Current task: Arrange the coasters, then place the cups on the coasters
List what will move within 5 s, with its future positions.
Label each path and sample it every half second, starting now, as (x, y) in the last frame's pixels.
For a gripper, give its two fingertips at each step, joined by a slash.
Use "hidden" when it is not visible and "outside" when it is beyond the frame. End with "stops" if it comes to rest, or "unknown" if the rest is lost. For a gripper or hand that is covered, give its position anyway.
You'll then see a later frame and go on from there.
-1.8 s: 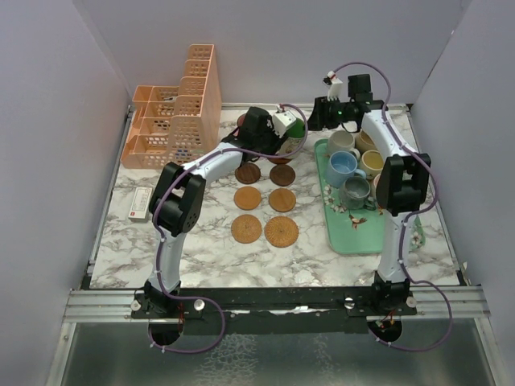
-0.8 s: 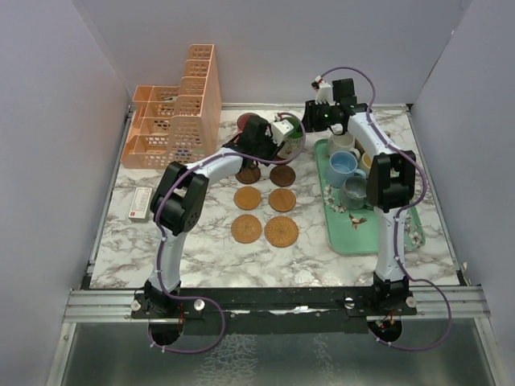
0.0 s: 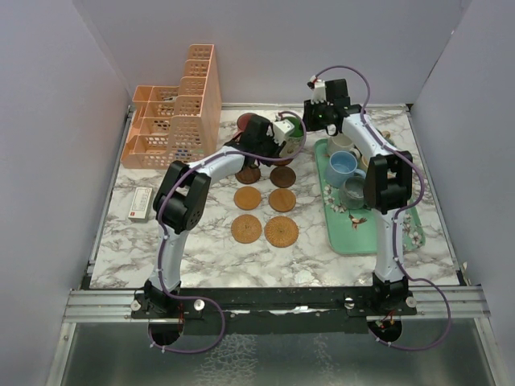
floral mug with green interior: (291, 138) (290, 138) (290, 138) (288, 138) (286, 139) (283, 141) (281, 143) (282, 142) (284, 140) stops
robot's left gripper: (273, 154)/(277, 157) (272, 153)/(278, 158) (275, 153)/(277, 155) (274, 154)/(277, 156) (270, 156)/(272, 158) (267, 158)/(269, 160) (264, 160)/(267, 163) (266, 159)/(269, 161) (268, 156)/(271, 158) (269, 154)/(271, 156) (270, 152)/(273, 154)
robot's right gripper: (299, 129)/(302, 128) (295, 128)/(298, 127) (297, 129)/(300, 128) (297, 127)/(299, 126) (292, 128)/(294, 127) (290, 130)/(292, 129) (288, 133)/(291, 132) (290, 131)/(293, 130) (292, 128)/(294, 127) (292, 126)/(294, 125) (295, 125)/(297, 124)

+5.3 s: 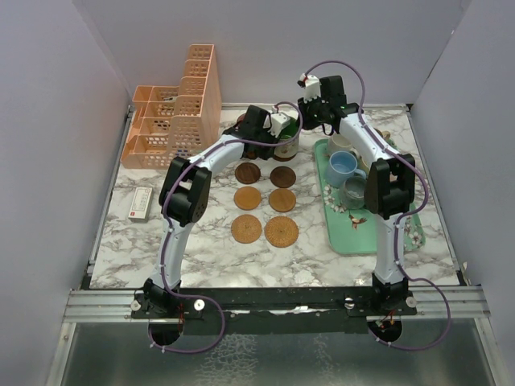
robot's left gripper: (270, 152)/(273, 154) (268, 151)/(271, 153) (269, 148)/(272, 150) (269, 148)/(272, 151) (268, 143)/(276, 150) (261, 127)/(280, 144) (251, 139)/(267, 161) (250, 158)/(263, 181) (254, 166)/(265, 189) (255, 163)/(265, 186) (256, 162)/(266, 186)
robot's right gripper: (295, 125)/(297, 124) (295, 125)/(296, 124) (287, 129)/(288, 128) (287, 130)/(289, 129) (289, 124)/(292, 122) (318, 122)/(331, 115) (360, 161)/(375, 153) (367, 174)/(380, 166) (353, 161)/(362, 156) (349, 137)/(359, 133) (343, 135)/(353, 127)

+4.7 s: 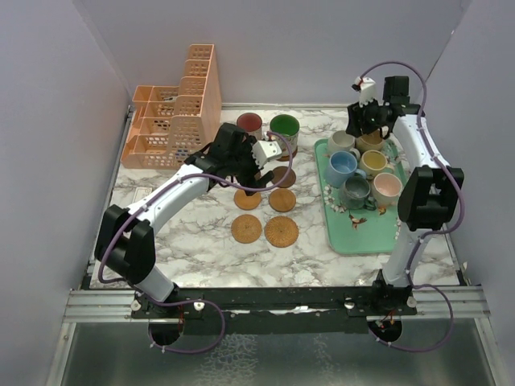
white speckled mug: (341, 146) (341, 146) (341, 145) (338, 144) (336, 141) (334, 134) (325, 133) (304, 170) (306, 179) (307, 184) (306, 186)
robot's left gripper: (255, 163)/(266, 187) (256, 161)/(266, 185) (258, 163)/(268, 187) (258, 164)/(267, 187) (257, 162)/(267, 186) (257, 154)/(268, 178) (264, 145)/(278, 167) (264, 149)/(280, 170) (264, 160)/(279, 181) (279, 171)/(292, 193) (284, 185)/(297, 204)
robot's right gripper: (346, 132)/(357, 126) (342, 139)/(352, 130) (339, 137)/(344, 132) (340, 134)/(342, 133) (343, 132)/(344, 131) (348, 119)/(349, 118) (337, 125)/(339, 124) (315, 161)/(317, 160) (317, 170)/(318, 169) (318, 175)/(320, 174) (319, 177)/(321, 176)

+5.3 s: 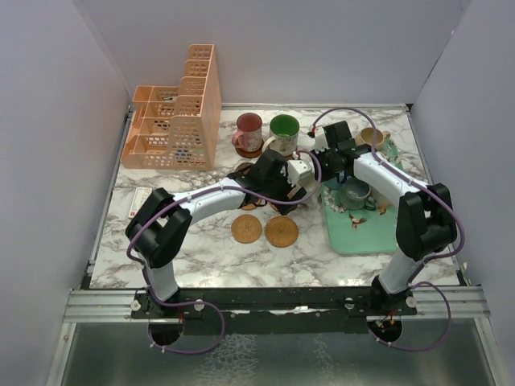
white speckled mug: (305, 187) (305, 187) (306, 189) (307, 188) (309, 187) (312, 180) (315, 166) (315, 165) (314, 166) (310, 171) (300, 179)
light wooden coaster: (282, 199) (282, 199) (282, 199) (282, 199) (282, 199) (282, 199) (282, 199) (282, 199) (282, 199) (275, 205) (259, 217)
robot's left gripper: (283, 189)/(296, 207) (280, 189)/(293, 209) (264, 183)/(277, 203) (256, 180)/(270, 200) (256, 180)/(269, 199) (267, 169)/(281, 190) (296, 168)/(311, 187) (292, 174)/(302, 185) (296, 180)/(300, 185) (295, 182)/(299, 186) (283, 181)/(286, 185)
robot's right gripper: (317, 177)/(321, 176) (312, 173)/(322, 167) (305, 171)/(313, 158) (305, 179)/(308, 168) (310, 177)/(311, 175) (316, 168)/(317, 166) (316, 157)/(318, 156) (318, 163)/(320, 162) (317, 164)/(320, 163) (318, 166)/(321, 165) (309, 165)/(315, 162)

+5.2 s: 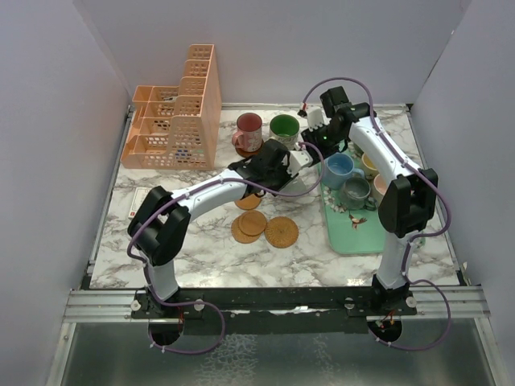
white speckled mug: (295, 183) (289, 191) (287, 193) (287, 194) (291, 193) (294, 192) (296, 190) (298, 188) (299, 187) (296, 185) (282, 177)
robot's left gripper: (282, 182)/(284, 186) (274, 192)/(276, 196) (270, 196)/(273, 201) (271, 198)/(273, 202) (273, 200)/(275, 204) (266, 200)/(274, 216) (272, 185)/(283, 203) (285, 185)/(291, 196) (285, 192)/(288, 196) (280, 190)/(282, 193) (267, 184)/(269, 187)
robot's right gripper: (308, 165)/(314, 162) (306, 186)/(312, 182) (295, 185)/(302, 179) (292, 186)/(300, 180) (293, 186)/(294, 185) (297, 183)/(299, 182) (305, 182)/(306, 181) (305, 181)/(307, 180) (307, 181)/(309, 180) (302, 176)/(307, 173) (300, 166)/(305, 163)

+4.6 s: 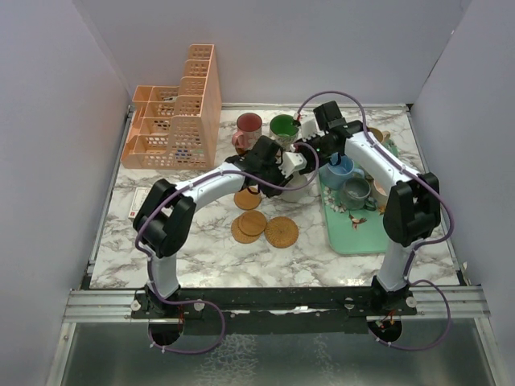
white speckled mug: (295, 185) (280, 175) (264, 169) (256, 163) (253, 163) (251, 165) stops
robot's left gripper: (278, 189)/(280, 192) (265, 181)/(267, 185) (248, 172)/(251, 175) (243, 168)/(246, 171) (238, 165)/(241, 168) (237, 170)/(240, 173) (237, 171)/(240, 174) (237, 172)/(240, 175) (236, 171)/(240, 175) (232, 167)/(240, 175) (222, 166)/(237, 186)
robot's right gripper: (300, 173)/(306, 170) (301, 165)/(306, 161) (306, 170)/(312, 167) (310, 169)/(315, 165) (310, 168)/(315, 165) (310, 169)/(315, 166) (310, 172)/(315, 169) (311, 171)/(316, 168) (311, 171)/(316, 167) (310, 172)/(315, 168) (306, 181)/(312, 174)

